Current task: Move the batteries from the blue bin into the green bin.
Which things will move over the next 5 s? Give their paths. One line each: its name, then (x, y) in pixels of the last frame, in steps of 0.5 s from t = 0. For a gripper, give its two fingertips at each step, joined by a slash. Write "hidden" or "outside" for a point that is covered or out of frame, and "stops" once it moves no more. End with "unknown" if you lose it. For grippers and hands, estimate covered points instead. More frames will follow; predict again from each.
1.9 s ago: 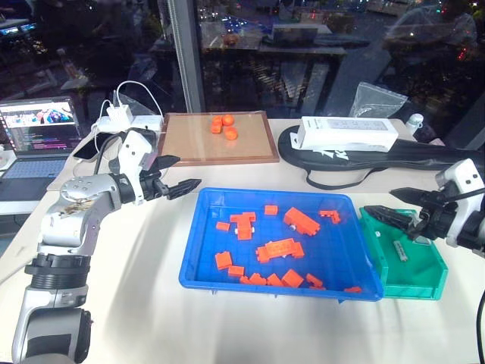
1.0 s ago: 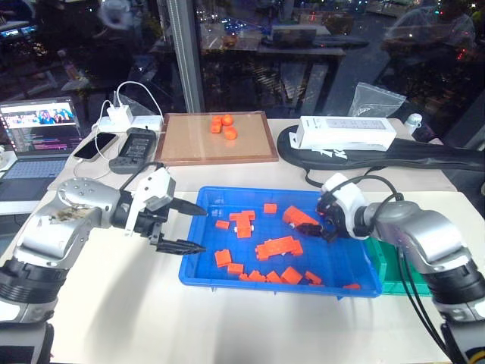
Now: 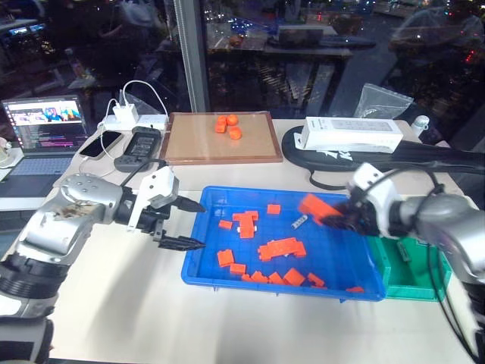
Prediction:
grey battery: (296, 221) (296, 221) (296, 221) (294, 220) (301, 219) (385, 215) (389, 250) hidden hidden hidden hidden
long orange block: (320, 209) (327, 252) (330, 269) stops
rectangular orange block: (278, 247) (278, 247) (278, 247) (278, 247) (278, 247) (278, 247) (278, 247) (278, 247) (278, 247) (271, 238) (263, 225)
small orange block: (261, 253) (261, 253) (261, 253) (261, 253) (261, 253) (261, 253) (261, 253) (261, 253) (261, 253) (250, 258) (237, 263)
small orange block: (234, 269) (234, 269) (234, 269) (234, 269) (234, 269) (234, 269) (234, 269) (234, 269) (234, 269) (229, 271) (224, 272)
small orange block: (242, 278) (242, 278) (242, 278) (242, 278) (242, 278) (242, 278) (242, 278) (242, 278) (242, 278) (238, 278) (233, 278)
left gripper: (205, 210)/(205, 246) (210, 206)/(210, 240) (205, 204)/(207, 237) (203, 201)/(205, 234) (206, 197)/(209, 230) (231, 177)/(232, 211) (237, 178)/(238, 212) (229, 189)/(230, 224) (219, 202)/(220, 237) (214, 206)/(215, 241) (214, 205)/(215, 240)
right gripper: (330, 206)/(319, 220) (340, 211)/(327, 238) (314, 208)/(297, 233) (292, 209)/(281, 226) (298, 209)/(289, 224) (386, 206)/(371, 222) (404, 211)/(385, 237) (348, 220)/(338, 249) (279, 229)/(281, 261) (276, 229)/(277, 254) (273, 225)/(273, 250)

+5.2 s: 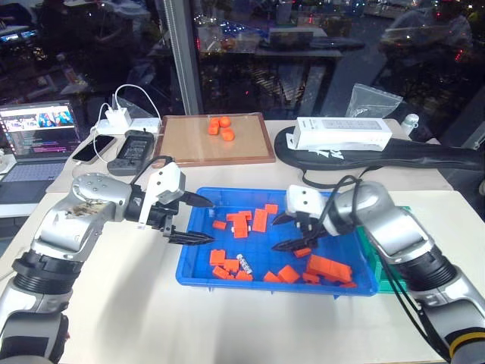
grey battery: (245, 264) (244, 264) (241, 263) (270, 233) (348, 219) hidden hidden hidden (383, 247) (383, 247) hidden
small orange block: (244, 277) (243, 277) (236, 280) stops
small orange block: (230, 278) (229, 279) (223, 281) stops
square orange block: (242, 231) (242, 232) (240, 234) (239, 234) (239, 234) (239, 234) (239, 234) (238, 235) (238, 235) (243, 231) (281, 233)
stepped orange block: (241, 218) (241, 218) (239, 220) (237, 221) (237, 221) (237, 221) (237, 221) (237, 222) (235, 224) (247, 222) (286, 222)
left gripper: (214, 205)/(214, 240) (208, 208)/(210, 242) (200, 210)/(202, 245) (208, 203)/(212, 238) (226, 195)/(227, 230) (216, 196)/(217, 230) (185, 199)/(189, 233) (179, 214)/(184, 249) (185, 214)/(190, 249) (186, 215)/(191, 250) (195, 208)/(199, 243)
right gripper: (271, 223)/(271, 248) (248, 245)/(249, 274) (231, 249)/(241, 276) (262, 222)/(265, 246) (341, 209)/(337, 230) (340, 204)/(335, 228) (274, 189)/(273, 219) (240, 214)/(240, 243) (230, 218)/(232, 246) (241, 216)/(241, 238) (281, 215)/(278, 241)

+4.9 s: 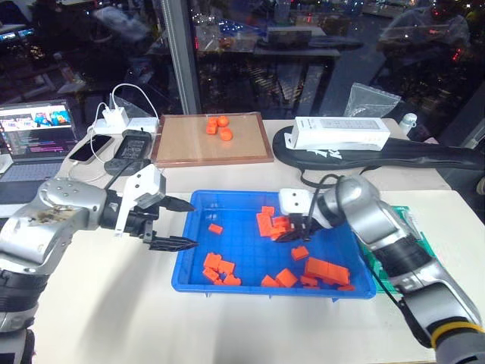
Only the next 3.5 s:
grey battery: hidden hidden (304, 232) (303, 232) (301, 231) (301, 236) hidden (392, 230)
square orange block: (278, 233) (295, 234) (288, 232) (286, 231) stops
stepped orange block: (283, 222) (302, 224) (302, 217) stops
left gripper: (195, 209)/(199, 243) (198, 208)/(200, 243) (199, 209)/(202, 243) (200, 211)/(202, 245) (201, 213)/(202, 248) (201, 212)/(202, 246) (218, 193)/(220, 228) (259, 173)/(260, 208)
right gripper: (277, 215)/(275, 240) (297, 218)/(292, 242) (302, 199)/(296, 226) (302, 211)/(297, 233) (302, 223)/(298, 239) (298, 231)/(293, 239) (336, 192)/(334, 198) (391, 227)/(385, 234)

